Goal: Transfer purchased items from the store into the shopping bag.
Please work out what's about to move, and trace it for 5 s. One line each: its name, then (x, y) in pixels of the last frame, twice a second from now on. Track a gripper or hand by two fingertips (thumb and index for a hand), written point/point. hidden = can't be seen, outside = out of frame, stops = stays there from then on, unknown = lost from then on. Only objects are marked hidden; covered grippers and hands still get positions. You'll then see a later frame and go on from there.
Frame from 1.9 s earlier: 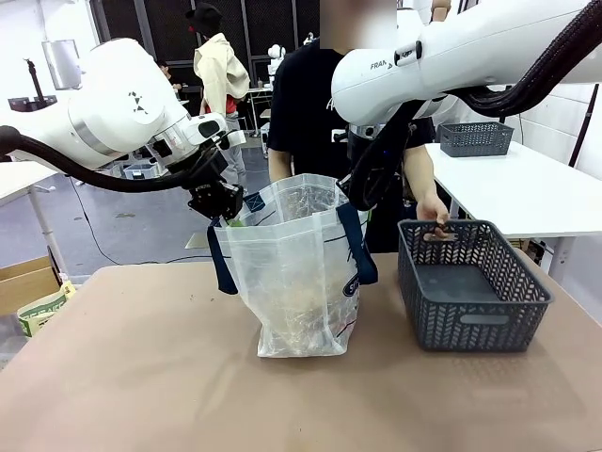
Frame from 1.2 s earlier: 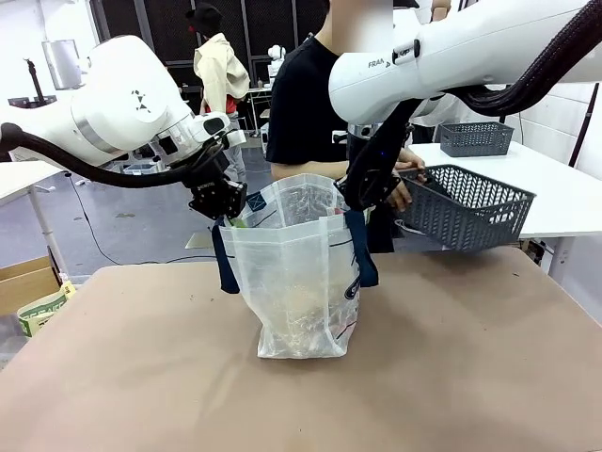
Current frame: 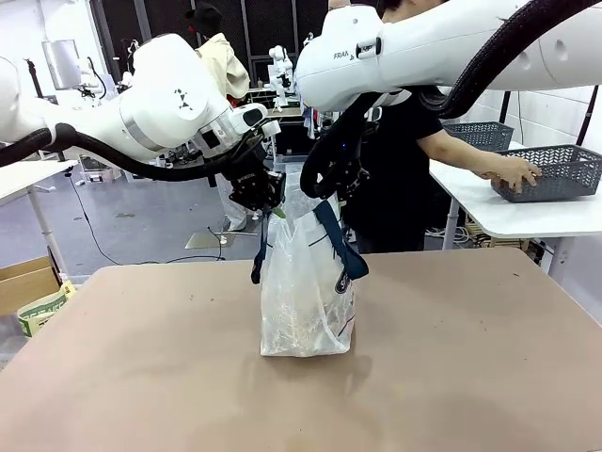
dark gray plastic basket: (476, 139) (476, 139) (476, 139) (476, 139) (476, 139) (476, 139) (476, 139) (476, 139) (481, 144) (485, 150) (497, 153)
hand on the left: (530, 165)/(541, 175) (533, 165)/(544, 173) (513, 174)/(521, 179) (442, 221)/(442, 228) (397, 259)/(392, 269) (407, 256)/(401, 266) (440, 260)/(435, 269) (442, 263)/(436, 272) (441, 259)/(434, 268) (439, 255)/(433, 264) (435, 252)/(428, 261)
hand on the right: (493, 156)/(495, 166) (502, 156)/(504, 165) (507, 155)/(506, 168) outside outside outside outside outside outside (475, 142)/(474, 150) (484, 143)/(482, 151)
robot's left gripper: (282, 221)/(281, 222) (288, 218)/(287, 218) (300, 218)/(300, 218) (305, 218)/(305, 218) (306, 219)/(304, 220) (313, 214)/(304, 216) (315, 207)/(307, 210) (316, 207)/(307, 210) (317, 200)/(309, 203) stops
robot's right gripper: (334, 217)/(334, 217) (328, 217)/(327, 217) (316, 215)/(315, 215) (314, 215)/(313, 215) (313, 215)/(312, 215) (314, 216)/(314, 215) (315, 216)/(314, 216) (307, 213)/(306, 213) stops

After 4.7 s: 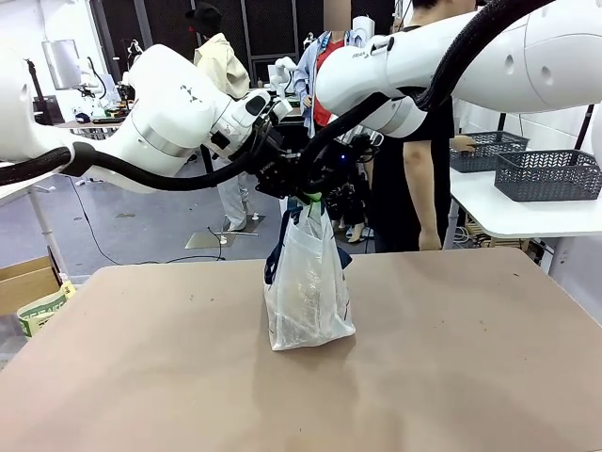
dark gray plastic basket: (487, 152) (503, 154) (518, 157) stops
hand on the left: (438, 253)/(432, 263) (433, 252)/(425, 260) (427, 250)/(418, 258) (402, 251)/(385, 252) (413, 255)/(403, 263) (410, 250)/(392, 252) (389, 242)/(377, 247) (367, 234)/(361, 242) (366, 222)/(367, 232) (363, 227)/(363, 237) (365, 231)/(365, 241)
hand on the right: (475, 142)/(474, 150) (490, 144)/(487, 152) (504, 146)/(499, 153) outside outside outside outside outside outside outside outside
robot's left gripper: (320, 199)/(312, 203) (325, 196)/(310, 204) (326, 209)/(309, 216) (322, 221)/(303, 225) (318, 223)/(300, 227) (307, 226)/(305, 226) stops
robot's right gripper: (307, 217)/(306, 217) (305, 217)/(305, 217) (305, 217)/(304, 216) (305, 217)/(304, 217) (305, 217)/(304, 217) (305, 217)/(304, 217) (305, 217)/(304, 217) (318, 212)/(299, 203) (338, 209)/(309, 187) (393, 217)/(360, 204) (430, 178)/(401, 188)

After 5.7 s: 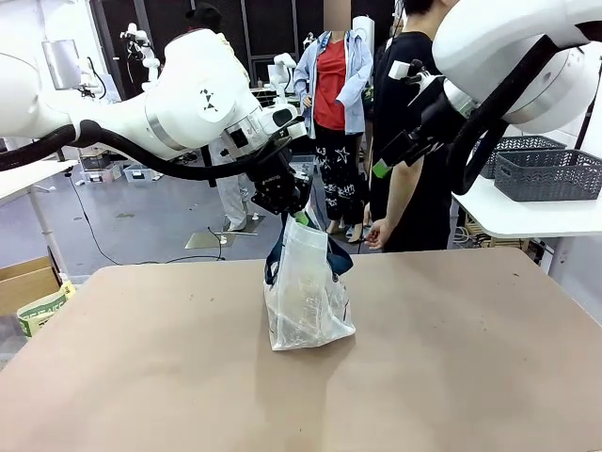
translucent shopping bag with navy handles: (308, 282) (296, 279) (284, 276) (256, 268) (205, 254) (139, 251) (97, 250) (91, 250) (85, 240) (82, 249) (81, 262)
hand on the right: (365, 222)/(369, 227) (365, 222)/(369, 227) (365, 222)/(369, 227) (363, 222)/(367, 227) (363, 222)/(367, 227) (363, 222)/(366, 227) (361, 221)/(366, 227) (360, 219)/(364, 224) (358, 215)/(363, 220) (356, 214)/(361, 218) (354, 212)/(360, 216)
robot's left gripper: (305, 226)/(304, 227) (297, 228)/(295, 228) (273, 226)/(272, 226) (248, 202)/(247, 202) (199, 187)/(197, 187) (128, 189)/(126, 189) (75, 192)/(74, 191) (83, 198)/(81, 197) (74, 191)/(72, 190) (55, 193)/(53, 192) (61, 220)/(60, 219)

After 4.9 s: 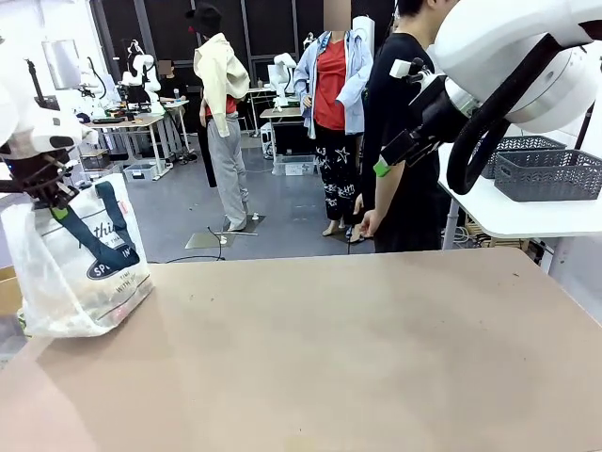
translucent shopping bag with navy handles: (80, 259) (85, 272) stops
robot's left gripper: (60, 214)/(58, 214) (69, 236)/(67, 235) (68, 236)/(67, 236) (68, 236)/(67, 236) (72, 236)/(61, 232) (74, 228)/(45, 218) (75, 220)/(36, 206) (71, 211)/(30, 197) (74, 210)/(36, 195) (99, 199)/(76, 178) (126, 185)/(114, 171)

